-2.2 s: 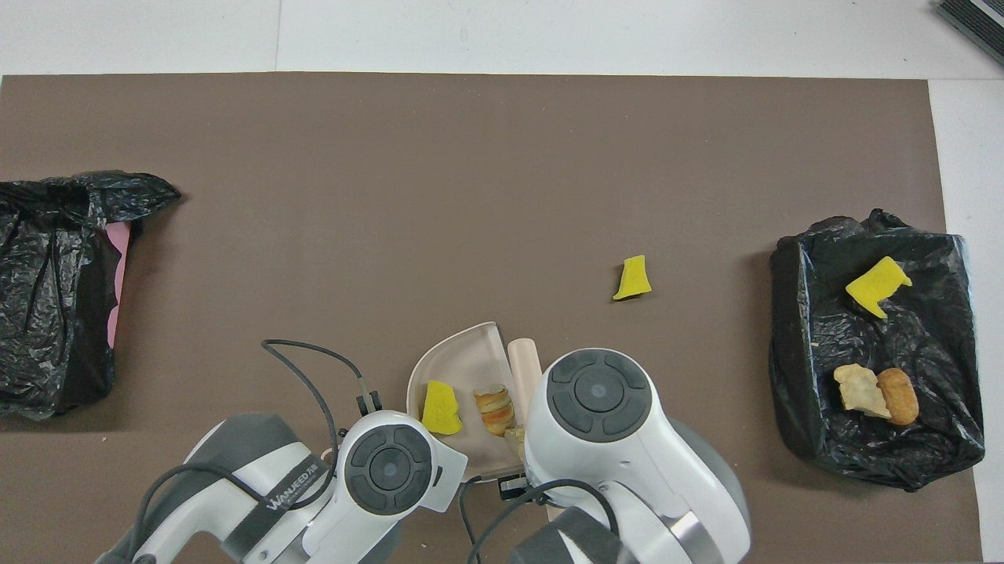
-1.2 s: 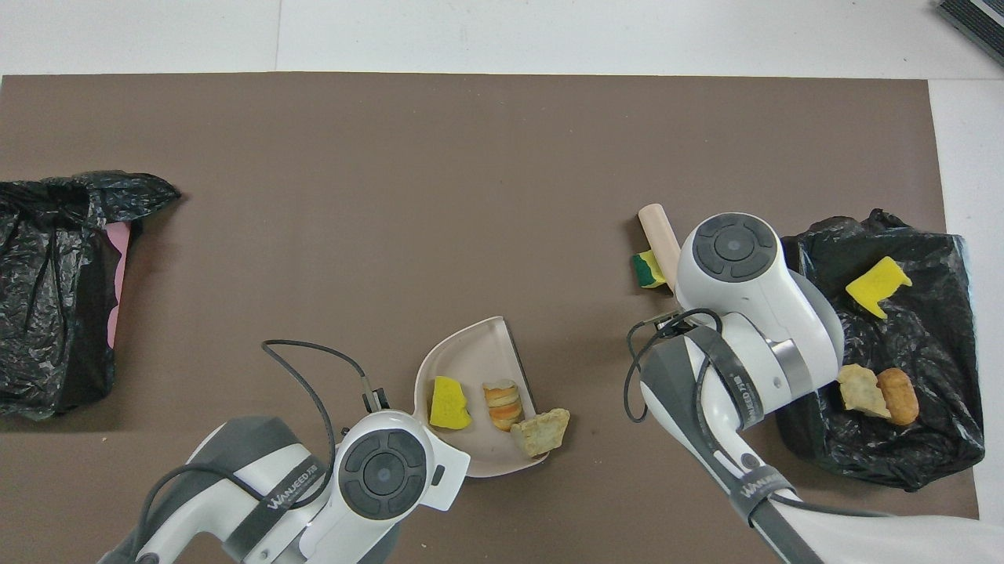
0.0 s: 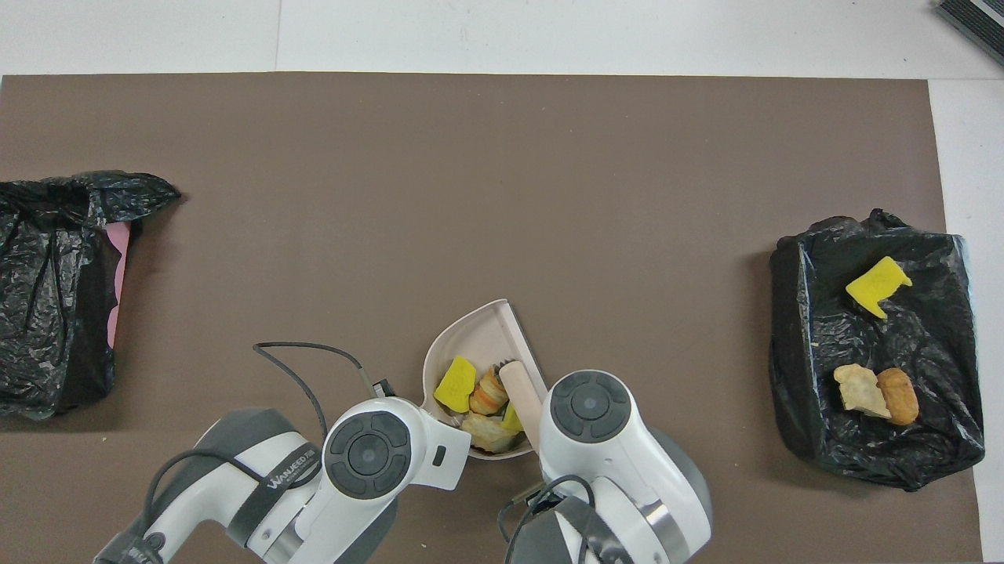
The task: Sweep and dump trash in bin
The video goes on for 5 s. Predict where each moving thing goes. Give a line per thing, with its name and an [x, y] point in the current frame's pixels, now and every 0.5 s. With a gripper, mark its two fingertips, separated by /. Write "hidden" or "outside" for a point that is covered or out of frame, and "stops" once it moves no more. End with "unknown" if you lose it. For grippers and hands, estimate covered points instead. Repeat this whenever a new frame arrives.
beige dustpan: [472, 393] [466, 380] [430, 328] [375, 276] [299, 258] [188, 257] [122, 250] [56, 243] [3, 238] hidden hidden
beige hand brush: [537, 439] [520, 441] [552, 425] [510, 461] [491, 475] [475, 478] stops
yellow sponge piece: [455, 382] [446, 365] [407, 314] [356, 260] [286, 238] [185, 232] hidden hidden hidden hidden [5, 213]
yellow-green sponge piece: [511, 417] [487, 418] [449, 366] [389, 320] [308, 309] [199, 310] hidden hidden hidden hidden [5, 320]
small striped croissant: [488, 392] [454, 398] [416, 347] [356, 296] [275, 279] [165, 276] hidden hidden hidden [14, 310] [13, 276]
pale bread chunk: [486, 429] [470, 409] [433, 348] [376, 299] [299, 283] [191, 280] hidden hidden hidden hidden [41, 324]
robot's left gripper: [408, 433]/[399, 415] [402, 423]/[393, 405] [359, 370]/[351, 352] [293, 306]/[288, 287] [207, 276]/[206, 255] [73, 268]/[76, 245] outside outside outside outside outside
robot's right gripper: [582, 492]/[566, 500] [557, 500]/[541, 507] [588, 494]/[570, 501] [534, 536]/[515, 539] [506, 545]/[489, 546] [485, 547]/[467, 547] [486, 550]/[469, 552] [489, 544]/[461, 546] [527, 465]/[474, 460] [682, 392]/[611, 381] [788, 324]/[701, 315]

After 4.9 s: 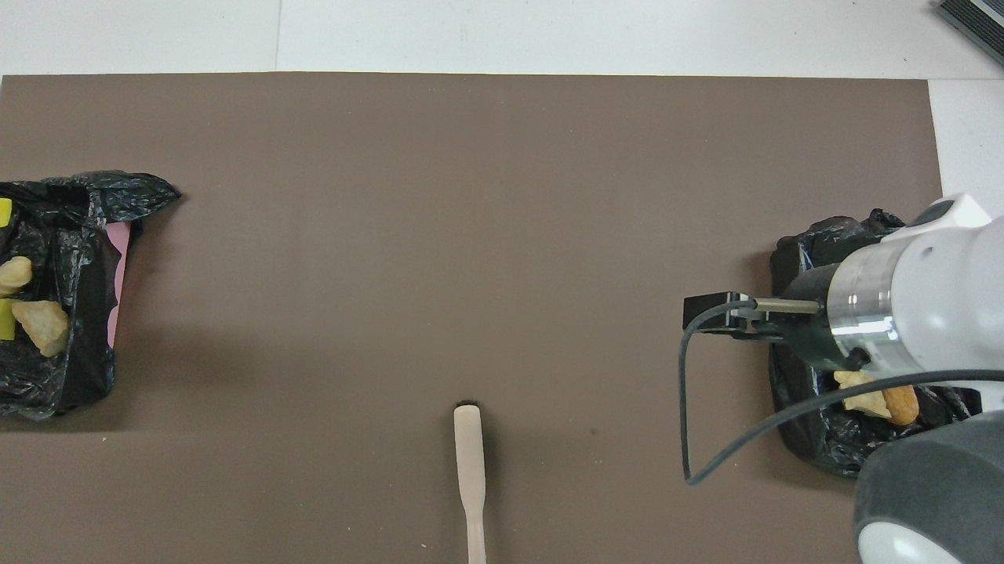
beige dustpan: hidden hidden [9, 258] [65, 254] [169, 263] [288, 273] [396, 279] [441, 274] [460, 279] [471, 282] [471, 282]
yellow sponge piece: [3, 211] [20, 222] [20, 222] hidden [20, 222] hidden [20, 222] stops
robot's left gripper: outside outside outside outside [72, 318]/[60, 297] [228, 339]/[211, 323] [364, 365]/[343, 357] [436, 347]/[415, 344] [461, 339]/[442, 339] [480, 342]/[444, 341] [442, 298]/[383, 304]
robot's right gripper: [779, 330]/[694, 320] [862, 258]/[768, 259] [916, 265]/[824, 273] [912, 269]/[820, 277] [913, 271]/[822, 280] [909, 287]/[819, 295] stops

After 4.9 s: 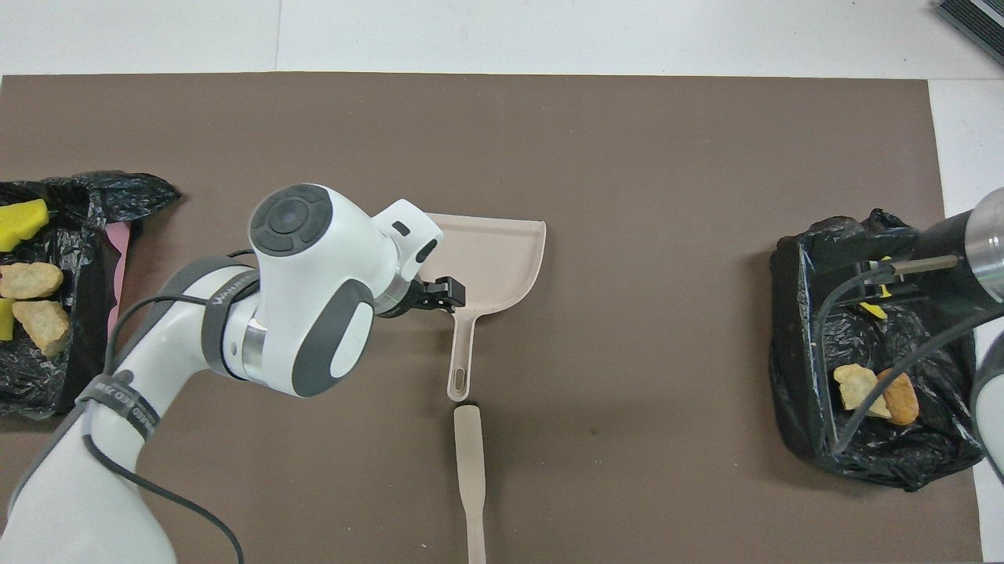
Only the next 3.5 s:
robot's left gripper: [452, 306]/[393, 310] [363, 254]/[304, 264] [280, 245]/[216, 247] [189, 244]/[120, 241] [147, 254]/[69, 252] [107, 287]/[20, 285] [94, 291]/[3, 288] [94, 291]/[4, 288]

